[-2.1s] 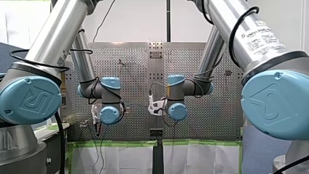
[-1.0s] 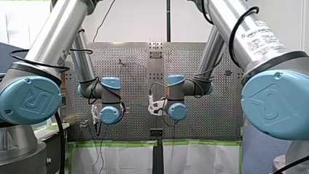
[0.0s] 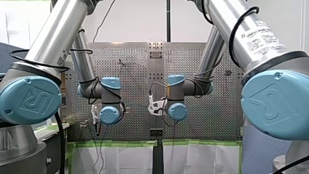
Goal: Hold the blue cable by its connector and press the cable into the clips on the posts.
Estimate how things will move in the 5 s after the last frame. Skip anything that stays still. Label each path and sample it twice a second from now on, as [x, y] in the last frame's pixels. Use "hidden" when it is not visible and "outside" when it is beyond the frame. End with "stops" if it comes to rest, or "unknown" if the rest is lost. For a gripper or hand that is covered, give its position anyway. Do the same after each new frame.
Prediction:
blue cable: [107, 135] [107, 135] [107, 135] [106, 137] [105, 138] [104, 135] [103, 129] [102, 124] [102, 119] [102, 116] [102, 113]
robot's left gripper: [122, 106] [122, 106] [122, 106] [116, 113] [114, 118] [112, 114] [111, 105] [112, 92] [114, 82] [116, 74] [112, 65]
robot's right gripper: [165, 103] [165, 103] [165, 103] [164, 110] [166, 119] [163, 105] [158, 87] [156, 84] [154, 79] [154, 77] [153, 75]

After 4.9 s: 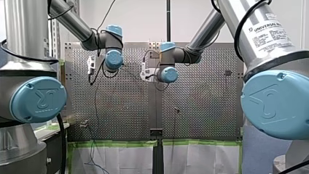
robot's left gripper: [113, 67] [112, 69] [112, 68] [112, 61] [114, 62] [113, 62] [110, 59] [111, 59] [110, 62] stops
robot's right gripper: [153, 76] [151, 71] [149, 69] [149, 66] [150, 64] [148, 64] [148, 60] [147, 64] [149, 64] stops

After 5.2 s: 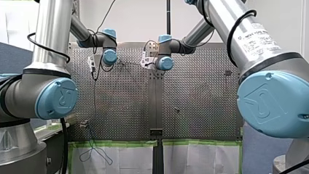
blue cable: [100, 114] [102, 114] [102, 114] [102, 114] [103, 115] [103, 117] [105, 118] stops
robot's left gripper: [109, 61] [111, 65] [108, 65] [110, 67] [109, 68] [110, 67] [111, 68] [114, 59] [118, 58] stops
robot's right gripper: [152, 64] [155, 63] [158, 67] stops

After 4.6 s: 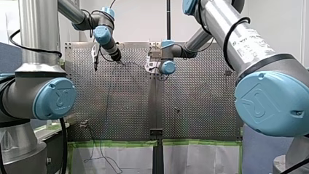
robot's left gripper: [119, 58] [120, 57] [124, 62] [127, 61] [128, 66] [131, 61] [131, 62] [131, 64] [130, 62] stops

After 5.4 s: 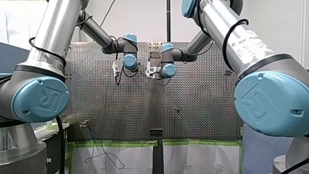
blue cable: [107, 117] [106, 114] [107, 109] [108, 106] [111, 106] [113, 106] [115, 107] [117, 107] [119, 106] [121, 105] [123, 104]
robot's left gripper: [135, 67] [137, 73] [142, 83] [148, 83] [153, 93] [157, 100] [161, 107] [163, 108] [166, 109] [170, 110] [172, 111]
robot's right gripper: [157, 75] [164, 86] [172, 89] [179, 96] [186, 100] [189, 104] [188, 110] [190, 110] [191, 110] [197, 114] [202, 111]

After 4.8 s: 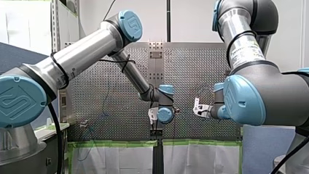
blue cable: [122, 105] [124, 104] [125, 103] [126, 103] [126, 103] [126, 102] [127, 102] stops
robot's left gripper: [172, 110] [172, 111] [173, 112] [172, 113] [172, 109] [171, 110] [171, 109] [169, 107] [168, 105] [166, 106] [165, 107]
robot's right gripper: [200, 112] [204, 110] [206, 112] [205, 112] [205, 111] [205, 110] [207, 108] [208, 108] [211, 105] stops

